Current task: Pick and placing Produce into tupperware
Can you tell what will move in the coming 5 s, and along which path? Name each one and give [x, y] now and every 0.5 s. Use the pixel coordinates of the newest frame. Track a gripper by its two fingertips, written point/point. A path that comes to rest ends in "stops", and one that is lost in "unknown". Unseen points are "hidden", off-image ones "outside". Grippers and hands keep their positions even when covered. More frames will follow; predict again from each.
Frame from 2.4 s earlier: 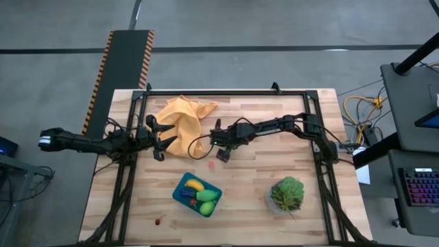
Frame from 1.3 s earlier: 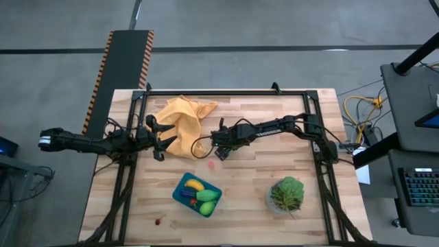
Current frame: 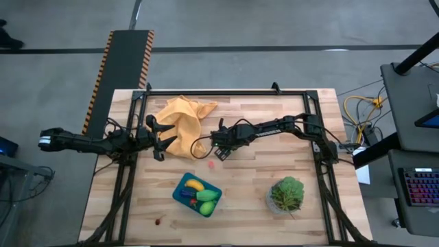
small green toy watermelon: hidden hidden [199, 169] [195, 176] [190, 186] [189, 192] [191, 195] [193, 199] [195, 201] stops
robot's right gripper: [226, 146]/[232, 140] [220, 147]/[225, 140] [202, 161]/[206, 152] [189, 185]/[191, 175] [185, 194]/[186, 183] [183, 197]/[184, 187] [185, 201]/[186, 190] [189, 203]/[190, 193] [189, 207]/[189, 194] [183, 192]/[183, 178] [213, 177]/[213, 164]

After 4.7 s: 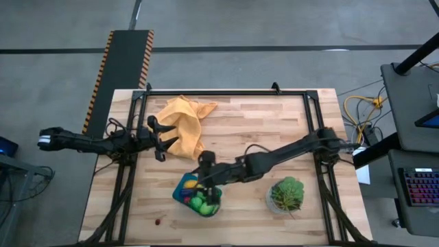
small pink toy fruit: hidden hidden [211, 165] [211, 165] [211, 165] [211, 165] [211, 165] [211, 165] [207, 167] [200, 172] [193, 178]
robot's right gripper: [191, 188]/[190, 174] [227, 166]/[228, 153] [234, 156]/[235, 144] [212, 169]/[212, 153] [210, 171]/[210, 158] [211, 174]/[210, 160] [210, 174]/[210, 161] [210, 172]/[210, 162] [209, 169]/[209, 164] [202, 167]/[202, 163] [192, 180]/[191, 176]

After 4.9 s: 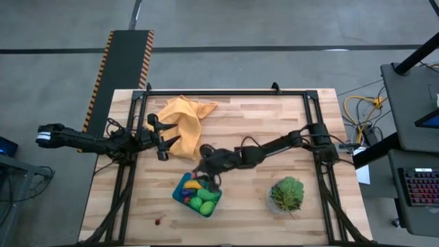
small pink toy fruit: [194, 175] [189, 188] stops
robot's left gripper: [174, 123]/[177, 133] [174, 123]/[176, 133] [173, 123]/[176, 133] [173, 123]/[176, 133] [173, 123]/[176, 133] [174, 123]/[176, 133] [172, 121]/[174, 130] [142, 106]/[150, 114] [142, 103]/[151, 110] [162, 111]/[168, 120] [181, 129]/[184, 139]
robot's right gripper: [192, 176]/[192, 171] [188, 190]/[187, 185] [186, 192]/[185, 184] [187, 191]/[185, 181] [194, 184]/[191, 169] [234, 161]/[232, 147] [266, 132]/[270, 119] [283, 110]/[291, 98] [283, 108]/[291, 97] [278, 113]/[285, 102] [269, 119]/[275, 109]

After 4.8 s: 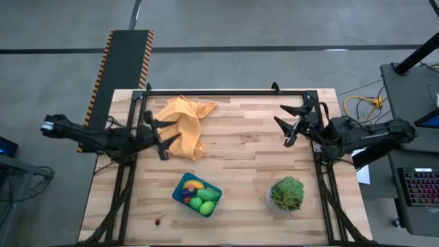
robot's left gripper: [176, 121]/[180, 131] [178, 140]/[180, 151] [175, 167]/[177, 177] [155, 197]/[160, 205] [159, 221]/[166, 228] [153, 223]/[160, 229] [154, 222]/[161, 228] [156, 223]/[160, 226] [156, 220]/[156, 220] [171, 205]/[172, 206] [183, 188]/[183, 188]
robot's right gripper: [274, 116]/[280, 106] [260, 125]/[266, 115] [246, 132]/[251, 123] [232, 135]/[237, 126] [226, 137]/[232, 128] stops

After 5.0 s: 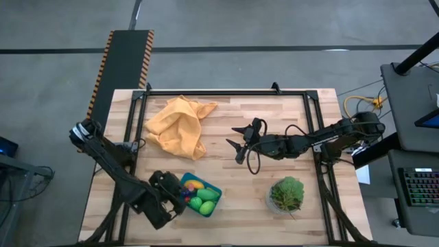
robot's left gripper: [183, 188]/[183, 188] [188, 196]/[188, 196] [188, 196]/[190, 199] [207, 183]/[210, 194] [181, 167]/[180, 169] [164, 146]/[164, 146] [163, 132]/[163, 132] [150, 137]/[150, 137] [147, 131]/[147, 131] [167, 153]/[167, 153] [176, 143]/[176, 143]
robot's right gripper: [226, 138]/[232, 129] [226, 138]/[232, 129] [226, 138]/[232, 129] [231, 145]/[235, 134] [277, 158]/[279, 143] [295, 182]/[292, 173] [272, 128]/[272, 128] [276, 125]/[276, 125] stops

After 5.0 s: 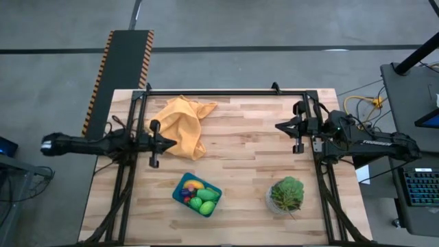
robot's right gripper: [275, 125]/[275, 125] [274, 126]/[274, 126] [273, 130]/[273, 130] [270, 141]/[270, 141] [273, 150]/[273, 150] [282, 149]/[282, 149] [278, 141]/[278, 141] stops

